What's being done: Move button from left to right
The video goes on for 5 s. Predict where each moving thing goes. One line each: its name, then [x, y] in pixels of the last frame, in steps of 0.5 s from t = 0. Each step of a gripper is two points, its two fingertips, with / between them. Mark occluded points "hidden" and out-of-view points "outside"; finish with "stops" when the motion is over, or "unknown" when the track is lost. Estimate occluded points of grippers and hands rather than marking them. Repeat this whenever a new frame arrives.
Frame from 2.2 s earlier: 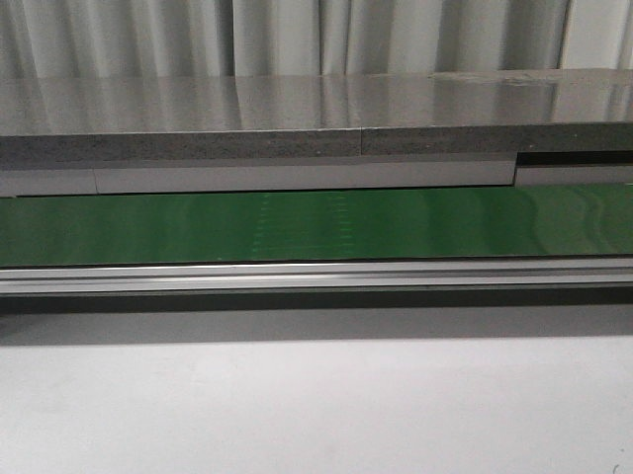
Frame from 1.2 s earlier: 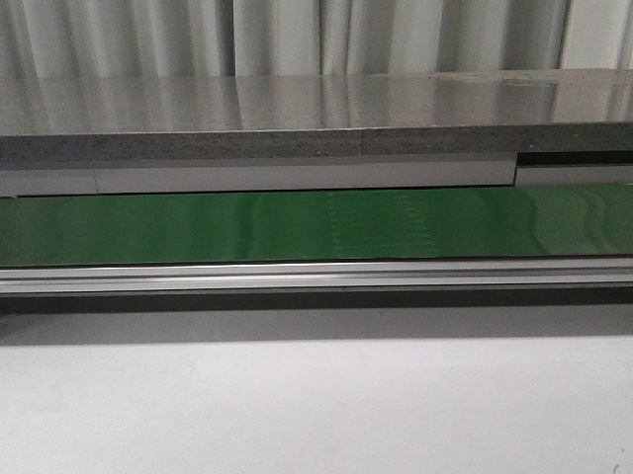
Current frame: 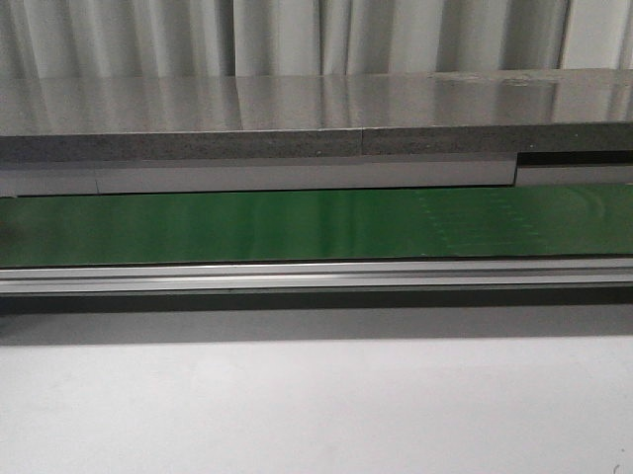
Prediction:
black push button with yellow cap: hidden hidden hidden [53, 212] [98, 211] [143, 210] [187, 209] [231, 208] [274, 207] [320, 207] [365, 206]

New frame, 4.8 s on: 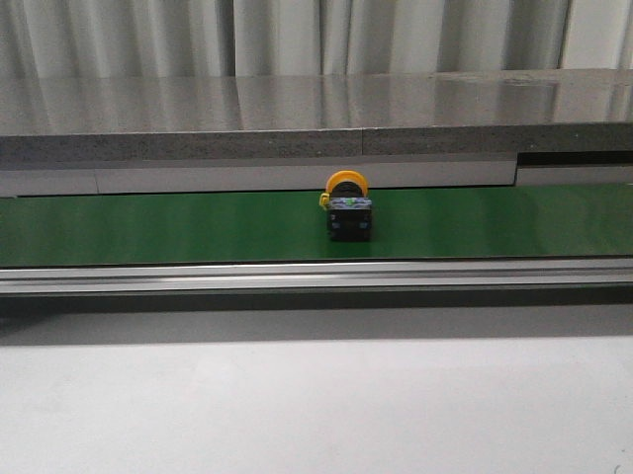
black push button with yellow cap: [347, 206] [393, 206] [437, 205] [482, 204] [506, 201] [572, 154] [631, 109] hidden hidden hidden hidden
robot's right gripper: outside outside [605, 105]/outside [484, 150]/[556, 156] [482, 217]/[537, 214] [501, 153]/[538, 150] outside outside outside outside outside

